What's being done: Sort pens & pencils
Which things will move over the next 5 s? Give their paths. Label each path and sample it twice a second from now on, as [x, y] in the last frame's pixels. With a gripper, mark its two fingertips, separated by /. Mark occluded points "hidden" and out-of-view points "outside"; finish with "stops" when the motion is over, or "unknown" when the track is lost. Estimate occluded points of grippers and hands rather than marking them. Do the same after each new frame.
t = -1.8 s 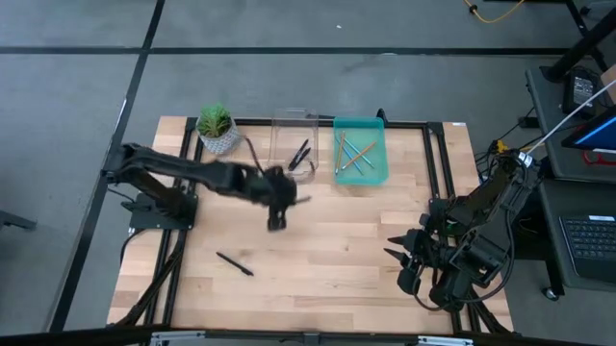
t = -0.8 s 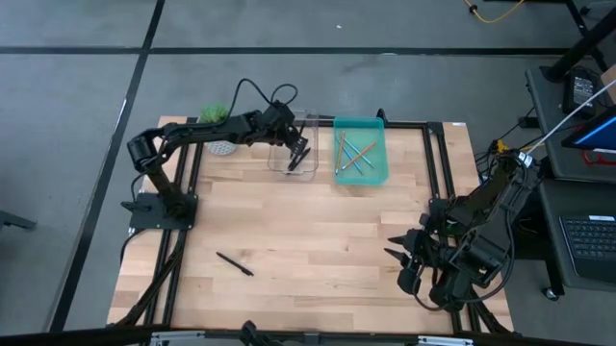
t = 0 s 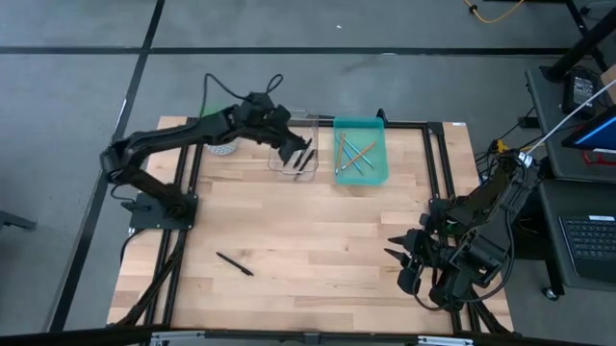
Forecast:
black pen: [235, 263] [235, 263] [235, 263] [235, 263] [235, 263] [235, 263] [235, 265] [235, 267] [249, 260] [277, 243] [293, 199]
robot's left gripper: [306, 143]/[308, 147] [274, 191]/[276, 197] [256, 223]/[257, 231] [244, 247]/[244, 255] [235, 257]/[234, 265] [239, 263]/[238, 271] [239, 262]/[238, 270] [244, 263]/[244, 264] [257, 257]/[257, 258] [280, 243]/[281, 244] [306, 172]/[306, 172]
robot's right gripper: [386, 250]/[389, 241] [385, 250]/[389, 241] [385, 250]/[388, 241] [381, 254]/[385, 245] [374, 264]/[378, 255] [371, 261]/[375, 252] stops

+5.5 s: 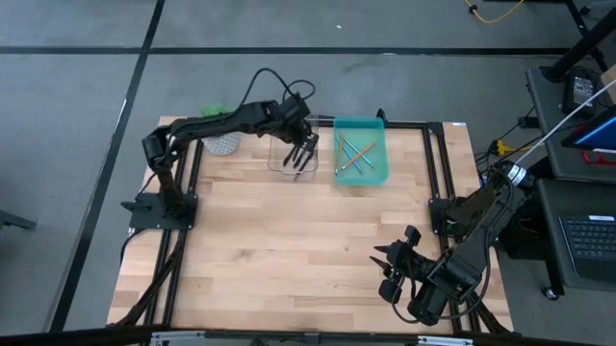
robot's left gripper: [303, 138]/[304, 139] [298, 136]/[304, 139] [291, 152]/[296, 155] [278, 170]/[282, 177] [262, 179]/[264, 186] [246, 185]/[245, 192] [243, 188]/[242, 195] [238, 188]/[236, 194] [242, 194]/[240, 200] stops
robot's right gripper: [371, 257]/[375, 249] [371, 257]/[375, 248] [372, 265]/[375, 256] [368, 252]/[372, 244] [367, 237]/[371, 229] [360, 240]/[364, 233] [335, 233]/[334, 224] [361, 223]/[358, 214] [385, 213]/[382, 204] [389, 215]/[387, 206] [389, 213]/[387, 205]

